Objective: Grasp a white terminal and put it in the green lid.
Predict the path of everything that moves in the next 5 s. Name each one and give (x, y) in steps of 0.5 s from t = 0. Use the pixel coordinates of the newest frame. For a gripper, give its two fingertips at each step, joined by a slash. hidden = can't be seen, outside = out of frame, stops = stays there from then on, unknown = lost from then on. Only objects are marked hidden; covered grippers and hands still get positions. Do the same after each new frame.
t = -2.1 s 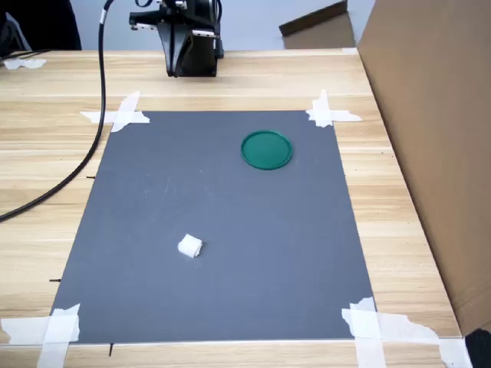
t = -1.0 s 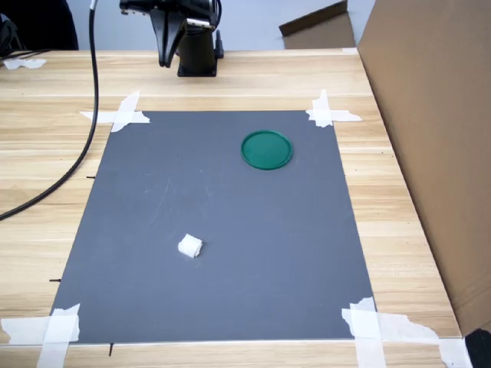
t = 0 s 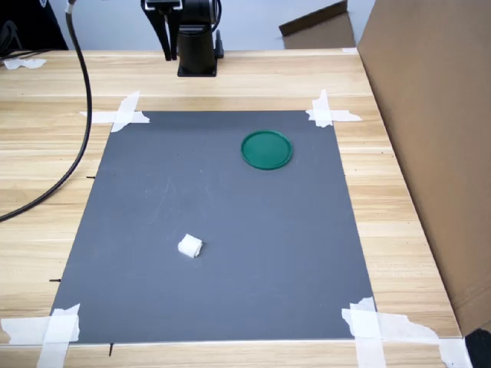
gripper: (168, 60)/(168, 60) (175, 62)/(175, 62) (184, 57)/(184, 57) (166, 97)/(166, 97) (189, 104)/(189, 104) (159, 123)/(159, 123) (143, 166)/(143, 166) (148, 172)/(144, 175) (175, 153)/(119, 189) (192, 174)/(141, 211) (183, 184)/(148, 228)

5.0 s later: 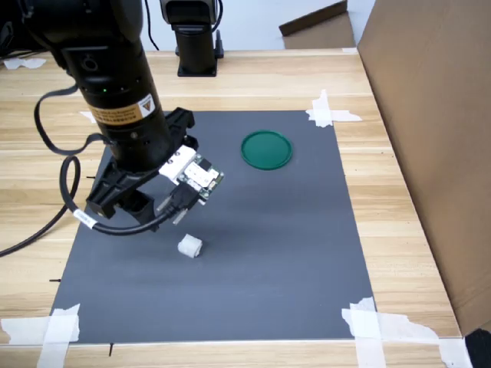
white terminal block: (190, 245) (190, 245) (190, 245) (190, 245) (191, 244) (192, 243) (215, 203) (243, 153) (264, 113) (264, 118) (234, 137)
gripper: (183, 184)/(148, 228) (193, 199)/(157, 241) (203, 212)/(174, 253) (202, 222)/(174, 263) (203, 224)/(175, 265) (197, 231)/(183, 251) (198, 214)/(183, 230) (233, 124)/(221, 137) (260, 108)/(253, 122) (259, 102)/(254, 115) (270, 93)/(263, 116)

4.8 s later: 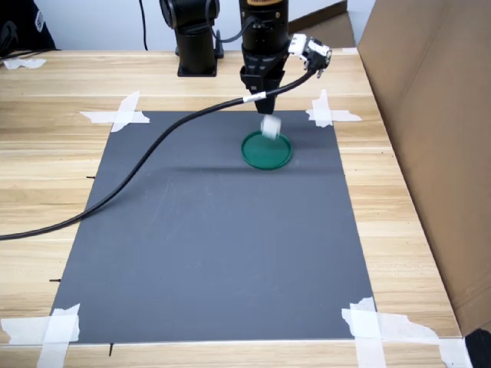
white terminal block: (271, 127) (178, 152) (178, 152) (178, 152) (178, 152) (178, 152) (178, 152) (178, 152) (178, 152) hidden hidden
gripper: (270, 94)/(263, 114) (260, 93)/(252, 116) (246, 93)/(233, 113) (205, 86)/(190, 108) (194, 106)/(179, 126) (181, 122)/(168, 144) (174, 131)/(168, 155) (172, 134)/(171, 158) (173, 140)/(175, 163) (172, 141)/(177, 164) (176, 144)/(181, 166)

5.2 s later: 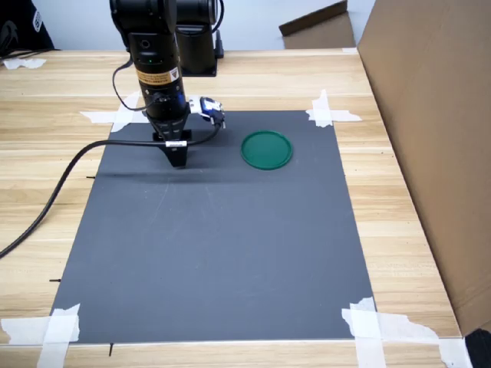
white terminal block: hidden (179, 152) (194, 127) (236, 114) (252, 121) (259, 132) (259, 140) stops
gripper: (176, 144)/(180, 166) (177, 151)/(179, 157) (186, 128)/(185, 133) (236, 112)/(235, 117) (261, 115)/(260, 120) (256, 130)/(254, 135) (260, 135)/(259, 141) (269, 130)/(259, 154) (269, 114)/(268, 115) (166, 44)/(166, 44) (164, 51)/(164, 51)

